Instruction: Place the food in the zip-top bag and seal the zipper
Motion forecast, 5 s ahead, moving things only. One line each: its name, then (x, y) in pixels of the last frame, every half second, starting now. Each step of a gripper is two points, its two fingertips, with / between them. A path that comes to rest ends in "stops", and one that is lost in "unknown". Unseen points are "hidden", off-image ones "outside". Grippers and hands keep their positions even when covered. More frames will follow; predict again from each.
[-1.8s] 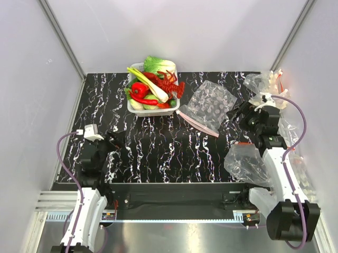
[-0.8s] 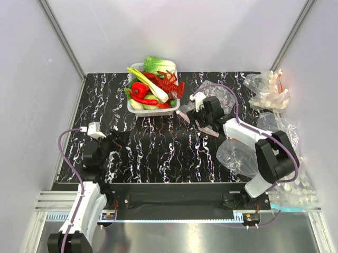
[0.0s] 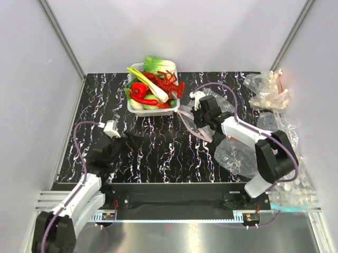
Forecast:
clear dotted bag with pink zipper: (204, 114) (189, 126) (183, 127) (178, 130) (176, 128) (175, 126) (175, 125) stops
robot's left gripper: (131, 138)/(144, 137) (136, 134)/(148, 133) (140, 129)/(150, 128) (154, 132)/(163, 132) (160, 132)/(160, 132) (159, 129)/(159, 129) (158, 131)/(158, 131) stops
robot's right gripper: (195, 122)/(195, 122) (180, 127)/(180, 127) (174, 127)/(174, 127) (169, 131)/(169, 131) (163, 131)/(172, 128) (158, 132)/(169, 127) (160, 131)/(165, 129) (157, 133)/(163, 131) (156, 134)/(161, 131) (163, 132)/(163, 132) (162, 131)/(165, 129)

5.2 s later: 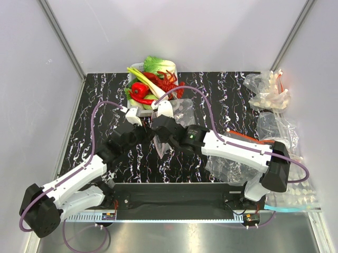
clear dotted bag with pink zipper: (173, 124) (173, 124) (174, 124) (182, 123) (187, 127) (189, 127) (190, 127) (191, 128) (193, 130) (195, 130) (196, 130)
robot's left gripper: (156, 131)/(156, 131) (156, 131)/(156, 131) (156, 131)/(156, 131) (161, 131)/(161, 131) (169, 136)/(169, 136) (171, 133)/(171, 133) (172, 132)/(172, 132) (171, 132)/(171, 132) (157, 127)/(172, 128) (127, 113)/(141, 105) (130, 111)/(141, 100)
robot's right gripper: (159, 131)/(166, 128) (156, 131)/(166, 127) (164, 129)/(167, 128) (173, 127)/(173, 127) (190, 127)/(190, 127) (197, 124)/(197, 124) (188, 127)/(192, 126) (184, 129)/(184, 129) (188, 129)/(188, 129) (190, 128)/(190, 128) (192, 128)/(192, 128)

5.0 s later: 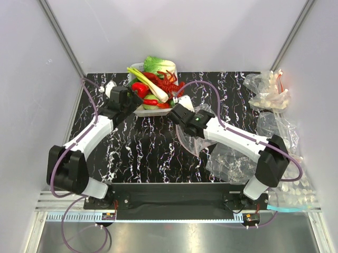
long red chili pepper: (143, 100) (143, 100) (143, 99) (139, 98) (138, 100) (156, 117) (166, 122) (171, 127) (175, 130) (179, 131) (182, 132)
robot's left gripper: (130, 110)/(141, 99) (135, 109)/(142, 99) (141, 103)/(144, 98) (136, 100)/(138, 97) (128, 97)/(130, 94) (152, 117)/(154, 116) (161, 120)/(164, 119) (167, 125)/(170, 125) (171, 128)/(174, 128) (169, 133)/(180, 132) (175, 130)/(177, 130)
robot's right gripper: (192, 128)/(192, 128) (192, 128)/(192, 128) (192, 129)/(192, 129) (192, 129)/(192, 129) (191, 129)/(191, 129) (184, 129)/(184, 129) (180, 129)/(180, 129) (178, 128)/(178, 128) (178, 124)/(178, 124) (180, 122)/(180, 122) (180, 125)/(180, 125)

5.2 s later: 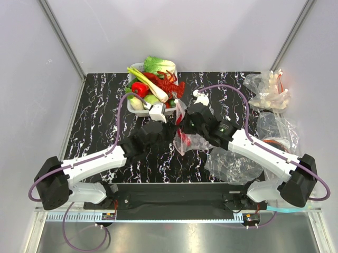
clear dotted bag with pink zipper: (194, 128) (194, 129) (194, 129) (192, 124) (190, 113) (200, 121) (197, 124) stops
long red chili pepper: (183, 133) (183, 133) (183, 131) (180, 126) (185, 114) (210, 129) (205, 132) stops
robot's left gripper: (175, 126)/(177, 126) (170, 125)/(173, 125) (161, 125)/(175, 126) (175, 129)/(175, 129) (176, 106)/(176, 106) (177, 116)/(177, 116) (167, 122)/(179, 123) (128, 107)/(145, 100) (125, 105)/(135, 90) (137, 100)/(143, 85) (138, 98)/(143, 82)
robot's right gripper: (180, 125)/(180, 125) (180, 124)/(180, 124) (183, 125)/(183, 125) (186, 125)/(186, 125) (203, 116)/(203, 116) (201, 112)/(201, 112) (202, 118)/(202, 118) stops

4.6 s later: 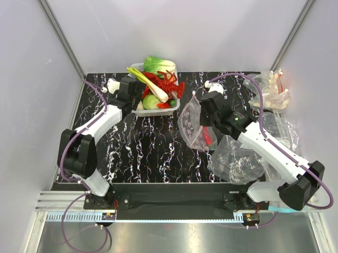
red bell pepper: (140, 90) (141, 90) (142, 90) (141, 88) (140, 87) (139, 87) (139, 87) (139, 87) (139, 87) (141, 85) (153, 91)
robot's left gripper: (137, 100)/(143, 84) (138, 97)/(143, 82) (138, 97)/(143, 82) (139, 96)/(142, 83) (138, 93)/(140, 85) (126, 85)/(138, 73) (124, 76)/(142, 77) (128, 80)/(145, 84) (130, 84)/(144, 87) (131, 84)/(145, 87) (135, 88)/(149, 90)

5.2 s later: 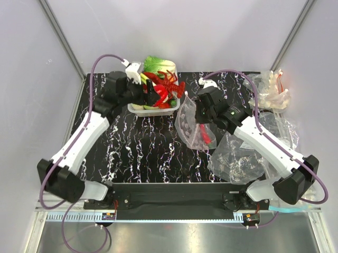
red bell pepper: (159, 95) (179, 111) (184, 120) (195, 129) stops
robot's left gripper: (146, 94)/(159, 96) (173, 109)/(184, 115) (172, 118)/(185, 122) (170, 113)/(186, 119) (139, 99)/(157, 99) (148, 99)/(164, 100) (156, 103)/(166, 103) (158, 108)/(163, 108) (158, 107)/(161, 107) (157, 104)/(160, 104) (154, 106)/(158, 107)

